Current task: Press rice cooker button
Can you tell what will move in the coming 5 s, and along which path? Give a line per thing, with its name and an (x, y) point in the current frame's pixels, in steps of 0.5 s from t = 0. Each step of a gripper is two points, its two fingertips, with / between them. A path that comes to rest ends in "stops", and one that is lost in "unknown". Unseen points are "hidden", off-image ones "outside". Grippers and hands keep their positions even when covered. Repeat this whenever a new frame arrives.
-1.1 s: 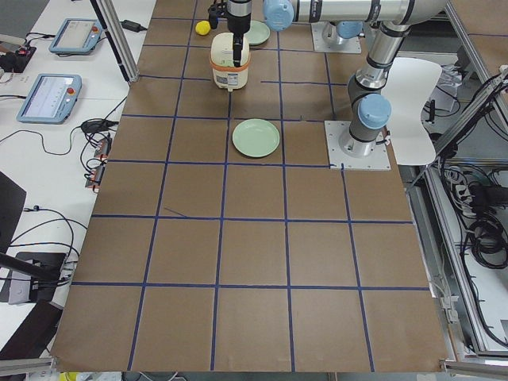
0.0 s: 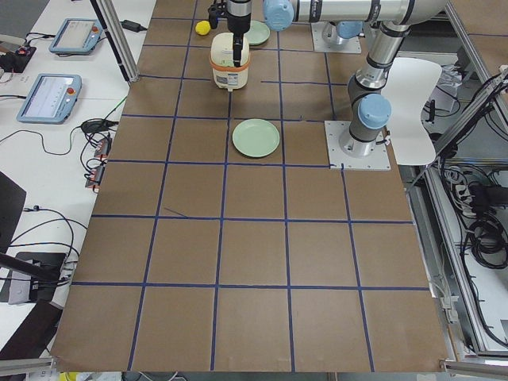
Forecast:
left gripper: outside outside (230, 21)/(230, 19) (230, 23)/(230, 21) (230, 27)/(230, 26) (229, 31)/(229, 30) (229, 34)/(229, 32) (229, 35)/(229, 34) (229, 37)/(229, 35) (230, 24)/(230, 23) outside

